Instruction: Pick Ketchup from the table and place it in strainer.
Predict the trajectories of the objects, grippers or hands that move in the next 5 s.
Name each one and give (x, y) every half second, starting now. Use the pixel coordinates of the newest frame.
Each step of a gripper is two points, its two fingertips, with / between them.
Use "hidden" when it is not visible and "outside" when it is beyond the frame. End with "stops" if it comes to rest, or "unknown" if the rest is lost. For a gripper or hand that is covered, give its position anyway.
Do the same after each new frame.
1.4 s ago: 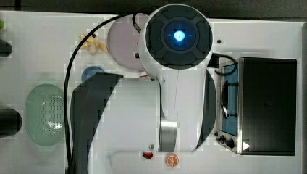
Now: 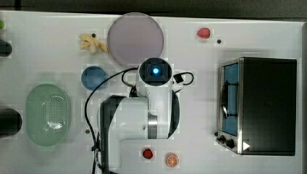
red ketchup bottle: hidden hidden hidden (148, 94) (145, 94) hidden (93, 85) (53, 104) (49, 109) (53, 112) (54, 113)
gripper: (162, 107)/(140, 99) (161, 99)/(140, 99) (160, 102)/(140, 104) (157, 103)/(139, 106) (156, 105)/(141, 107) (155, 95)/(137, 98) (101, 90)/(80, 93) (57, 116)/(39, 118) (51, 121)/(34, 123) (58, 120)/(35, 121) (60, 113)/(35, 112)

